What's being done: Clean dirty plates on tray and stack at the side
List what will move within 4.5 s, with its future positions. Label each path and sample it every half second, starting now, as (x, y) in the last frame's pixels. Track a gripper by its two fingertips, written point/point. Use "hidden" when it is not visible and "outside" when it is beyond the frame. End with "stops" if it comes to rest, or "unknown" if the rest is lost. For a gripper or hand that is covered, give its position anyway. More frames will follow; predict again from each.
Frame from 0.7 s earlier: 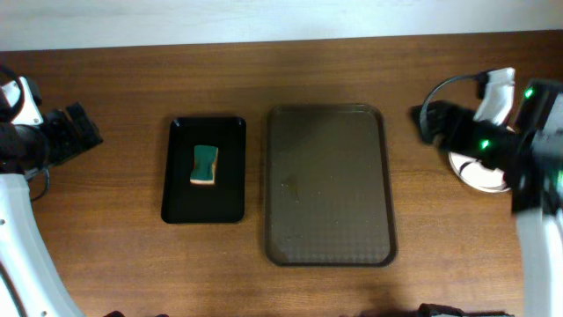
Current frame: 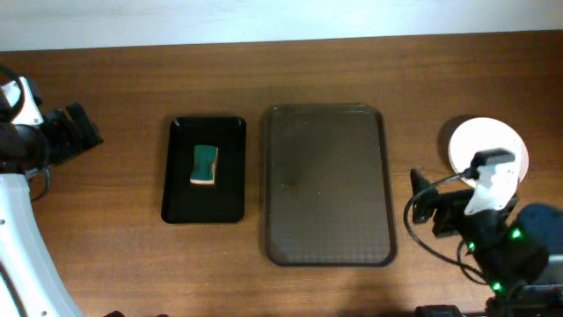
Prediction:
robot's left gripper: (44, 157)/(95, 129) (44, 157)/(95, 129) (44, 157)/(95, 129) (44, 157)/(95, 129) (56, 119)/(114, 100) (89, 183)/(146, 171) (119, 208)/(167, 198) (124, 212)/(170, 202) stops
robot's right gripper: (415, 167)/(471, 158) (409, 201)/(463, 192) (395, 189)/(444, 181) (389, 197)/(435, 190) stops

